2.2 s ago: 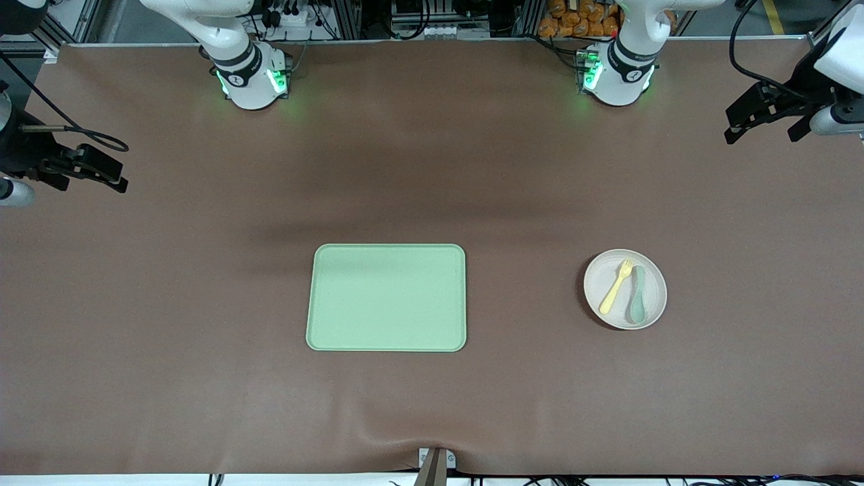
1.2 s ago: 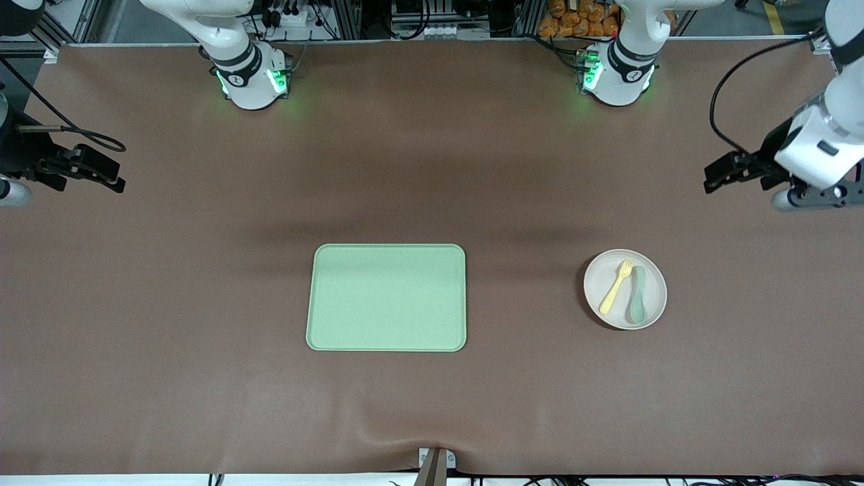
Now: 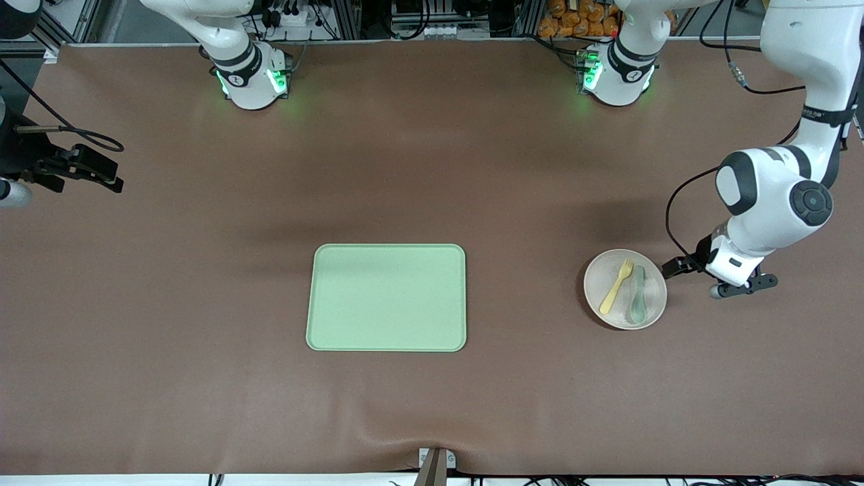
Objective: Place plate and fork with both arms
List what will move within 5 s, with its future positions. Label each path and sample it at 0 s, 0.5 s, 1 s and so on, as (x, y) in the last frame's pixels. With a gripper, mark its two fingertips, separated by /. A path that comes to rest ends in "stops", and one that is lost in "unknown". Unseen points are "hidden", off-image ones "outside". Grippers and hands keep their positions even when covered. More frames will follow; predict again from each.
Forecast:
round beige plate: (625, 289) (625, 289) (624, 290) (621, 293) (603, 306) (533, 313) (462, 304) (413, 294) (402, 296) stops
yellow fork: (616, 286) (615, 287) (615, 287) (613, 291) (598, 306) (528, 313) (458, 302) (409, 293) (398, 296) stops
grey-green spoon: (637, 294) (637, 295) (636, 295) (634, 298) (618, 309) (549, 319) (478, 311) (427, 302) (415, 302) stops
robot's left gripper: (667, 277)/(697, 270) (663, 287)/(683, 282) (659, 290)/(674, 287) (659, 293)/(663, 292) (644, 301)/(646, 301) (572, 314)/(574, 314) (502, 303)/(504, 303) (447, 295)/(448, 295) (442, 299)/(443, 299) (438, 297)/(442, 297) (436, 309)/(465, 306)

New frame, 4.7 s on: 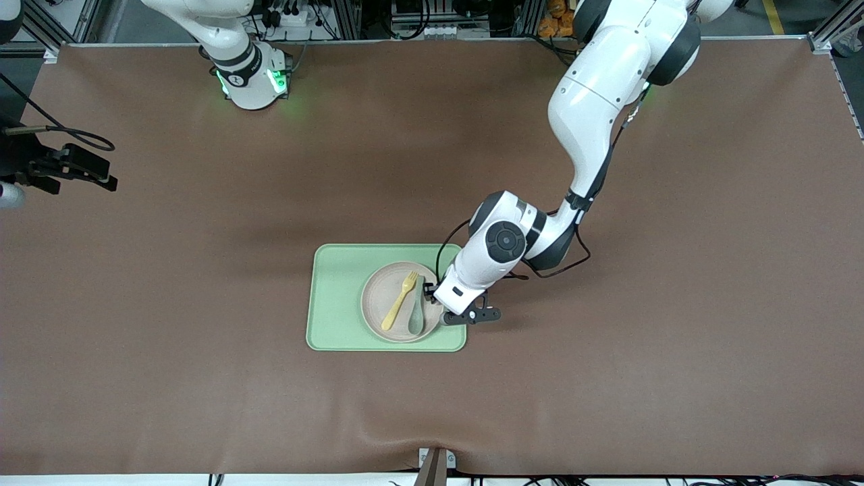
robot's left gripper: (431, 300)/(446, 299) (454, 305)/(495, 302) (539, 267)/(589, 259) (689, 244)/(742, 229) (748, 217)/(804, 205) (758, 182)/(817, 173) (745, 172)/(802, 166) (739, 172)/(795, 167) stops
robot's right gripper: (58, 187)/(111, 184) (59, 188)/(112, 185) (80, 201)/(130, 197) (129, 209)/(178, 201) (199, 241)/(247, 236) (282, 283)/(325, 284) (323, 289)/(361, 294) (354, 296)/(381, 302) (376, 294)/(398, 300) (386, 293)/(403, 298) (389, 292)/(406, 297)

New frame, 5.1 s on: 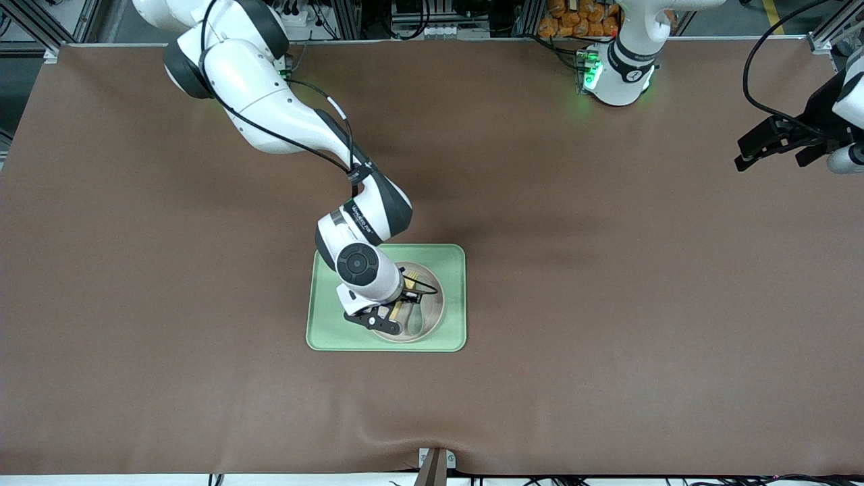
yellow fork: (401, 300) (401, 300) (390, 304) (363, 316) (339, 314) stops
robot's left gripper: (739, 167)/(796, 162) (740, 168)/(796, 163) (741, 171)/(798, 165) (736, 162)/(794, 157) (748, 143)/(808, 137) (757, 131)/(819, 125) (756, 129)/(818, 123) (764, 106)/(827, 98) (779, 96)/(844, 88) (771, 112)/(836, 106) (752, 143)/(814, 138)
robot's right gripper: (390, 292)/(406, 297) (394, 293)/(403, 296) (386, 296)/(392, 298) (362, 307)/(368, 308) (335, 309)/(341, 309) (337, 305)/(342, 305) (331, 301)/(342, 302) (280, 301)/(317, 306) (169, 286)/(214, 289) (123, 226)/(171, 229) (91, 194)/(142, 198)

